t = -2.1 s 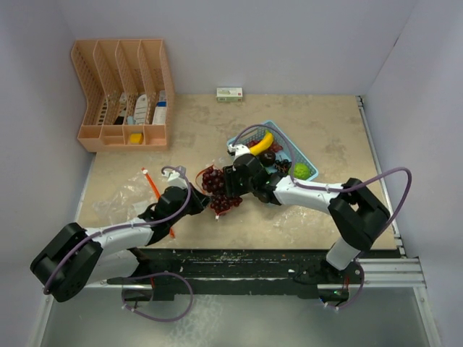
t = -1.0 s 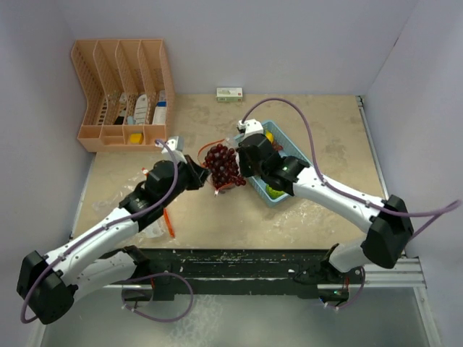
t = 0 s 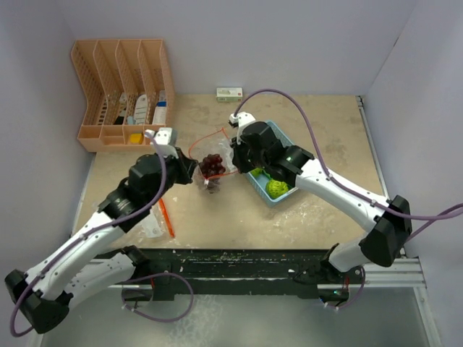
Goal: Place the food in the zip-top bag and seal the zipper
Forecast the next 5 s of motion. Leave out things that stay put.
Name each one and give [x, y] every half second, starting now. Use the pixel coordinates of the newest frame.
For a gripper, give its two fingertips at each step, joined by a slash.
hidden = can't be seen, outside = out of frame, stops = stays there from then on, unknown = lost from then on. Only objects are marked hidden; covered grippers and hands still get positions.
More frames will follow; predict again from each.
clear zip-top bag with orange zipper: [213, 158] [200, 175] [194, 183] [193, 184] [198, 183] stops
large bunch of dark red grapes: [212, 171] [196, 195] [188, 189] [185, 193] [189, 193] [190, 194] [190, 194] [191, 195] [190, 196] [189, 194] [188, 193]
dark purple plum: hidden hidden hidden [267, 158] [267, 158] [267, 157] hidden hidden [224, 173] [211, 184] [211, 185]
clear zip-top bag with orange zipper: [135, 206] [135, 206] [132, 207] [118, 210] stops
robot's left gripper: [197, 160]/[197, 160] [186, 164]/[186, 164] [180, 166]/[180, 166] [181, 163]/[181, 163] [192, 163]/[192, 163] stops
robot's right gripper: [234, 161]/[234, 161] [226, 160]/[227, 160] [223, 156]/[243, 145] [255, 145]/[279, 144] [262, 154]/[283, 153] [259, 156]/[278, 155] [261, 153]/[274, 153] [251, 138]/[266, 136] [220, 175]/[228, 164] [205, 184]/[216, 176] [205, 171]/[225, 159]

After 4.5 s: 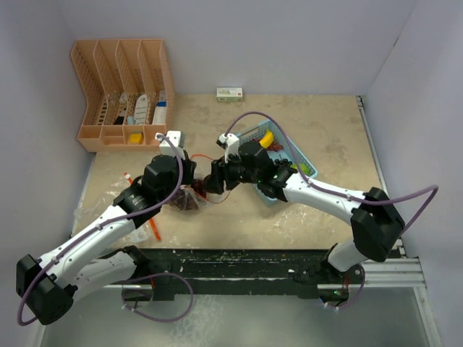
small bunch of red grapes: [266, 145] [263, 145] [260, 145] [259, 145] [255, 146] stops
yellow banana: [259, 145] [259, 145] [259, 145] [259, 146] [258, 145] [260, 146] [271, 150] [277, 155] [266, 161] stops
long green chili pepper: hidden hidden [268, 172] [268, 172] [264, 170] [259, 167] stops
robot's right gripper: [205, 185]/[215, 177] [204, 172]/[224, 160] [247, 138]/[272, 139] [252, 138]/[274, 141] [258, 141]/[269, 143] [262, 130]/[269, 130] [282, 128]/[290, 127] [279, 142]/[286, 139] [253, 153]/[269, 143] [251, 131]/[272, 126] [244, 146]/[262, 141]

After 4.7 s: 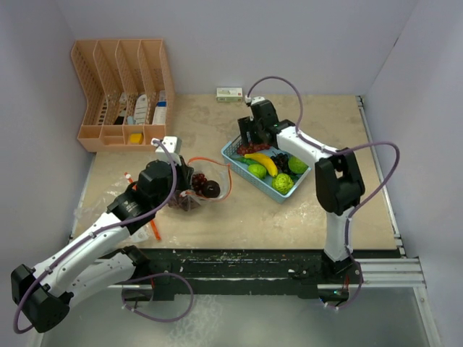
small bunch of red grapes: [254, 147] [253, 149] [254, 151] [257, 153] [257, 153] [256, 153] [260, 153] [257, 145] [238, 166] [226, 181] [212, 186]
yellow banana: [263, 162] [264, 162] [267, 164] [272, 166] [273, 166] [273, 166] [278, 169] [277, 168] [277, 168] hidden hidden
robot's right gripper: [245, 141]/[264, 136] [243, 145]/[259, 141] [254, 144]/[254, 144] [256, 139]/[268, 139] [253, 148]/[269, 149] [257, 147]/[267, 147] [267, 145]/[268, 145] [263, 127]/[263, 127] [232, 154]/[232, 153] [217, 179]/[217, 179] [208, 162]/[211, 161]

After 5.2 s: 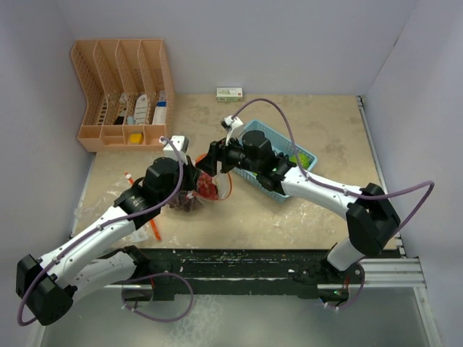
small bunch of black grapes: [283, 158] hidden [283, 160] [285, 162] [283, 156] [277, 148] [259, 156] [232, 177] [226, 181] [222, 181] [220, 181]
robot's right gripper: [196, 165]/[209, 157] [236, 147]/[257, 144] [264, 152]/[284, 153] [276, 157]/[292, 158] [282, 151]/[282, 151] [276, 133]/[276, 133] [259, 139]/[260, 138] [228, 156]/[228, 156] [207, 171]/[207, 171] [206, 165]/[210, 163] [209, 165]/[230, 154]

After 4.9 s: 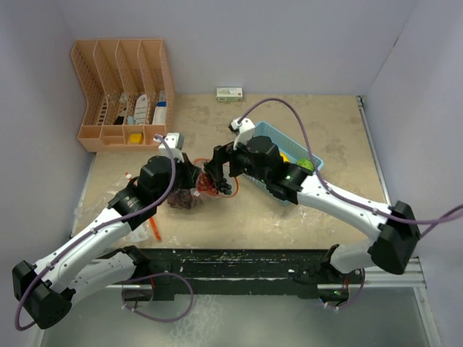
clear zip-top bag with orange zipper: [203, 183] [200, 184] [200, 184] [212, 181] [220, 178] [220, 176] [221, 175] [221, 173] [221, 172] [221, 172] [219, 182]
large bunch of dark red grapes: [185, 194] [184, 194] [184, 194] [209, 198] [226, 201] [225, 201] [225, 200] [221, 198] [217, 196] [211, 197] [209, 207]
small bunch of red grapes: [206, 184] [205, 184] [203, 184] [213, 187] [221, 189] [221, 188] [221, 188] [218, 187] [215, 187] [211, 188] [210, 195]
small bunch of black grapes: [220, 181] [217, 180] [214, 179] [214, 175] [213, 168] [215, 167] [217, 167] [218, 164] [220, 162] [220, 163] [217, 173]
robot's left gripper: [200, 169]/[200, 169] [200, 169]/[200, 169] [197, 169]/[197, 169] [201, 168]/[201, 168] [199, 169]/[217, 175] [197, 183]/[216, 193] [197, 184]/[211, 194] [199, 173]/[210, 181] [211, 174]/[212, 175] [212, 166]/[213, 167] [212, 177]/[212, 177]
robot's right gripper: [207, 165]/[228, 155] [224, 192]/[242, 185] [230, 185]/[230, 185] [216, 158]/[216, 158] [232, 158]/[232, 158] [237, 152]/[238, 152] [236, 149]/[236, 149] [235, 149]/[235, 149] [235, 148]/[235, 148] [245, 147]/[261, 146] [234, 160]/[246, 145]

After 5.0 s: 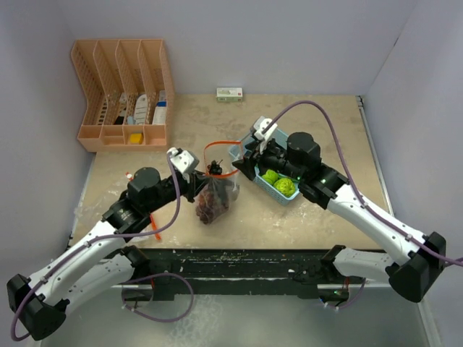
clear zip-top bag with orange zipper: [218, 182] [218, 188] [216, 197] [211, 203] [218, 196] [216, 201] [217, 203] [224, 196] [224, 197] [223, 194] [223, 199]
large bunch of dark red grapes: [209, 207] [208, 210] [205, 212] [201, 224] [210, 220] [207, 219] [208, 218] [212, 207] [211, 209] [211, 205] [209, 212]
dark purple plum: [228, 195] [230, 197] [227, 209] [225, 213] [230, 203] [230, 204] [231, 205] [237, 205] [237, 206] [236, 205] [236, 210]
small bunch of red grapes: [210, 195] [207, 196] [207, 200] [201, 208] [207, 207] [206, 206] [206, 205] [213, 196] [213, 197] [211, 194] [212, 198]
small bunch of black grapes: [216, 173] [221, 182] [225, 187] [217, 197] [220, 188] [222, 189] [224, 196] [228, 193] [230, 195] [228, 193] [228, 198]
robot's left gripper: [211, 176]/[212, 176] [221, 165]/[221, 165] [209, 178]/[209, 179] [208, 181]/[209, 182] [210, 183]/[211, 184] [211, 184]/[211, 185] [210, 186]/[210, 187] [201, 175]/[207, 186] [206, 167]/[213, 176] [211, 164]/[216, 171] [218, 172]/[218, 172]
robot's right gripper: [233, 162]/[245, 146] [231, 163]/[239, 142] [220, 187]/[217, 163] [215, 191]/[210, 169] [216, 176]/[215, 149] [214, 188]/[204, 165] [212, 188]/[211, 186] [218, 174]/[218, 174] [220, 179]/[220, 178] stops

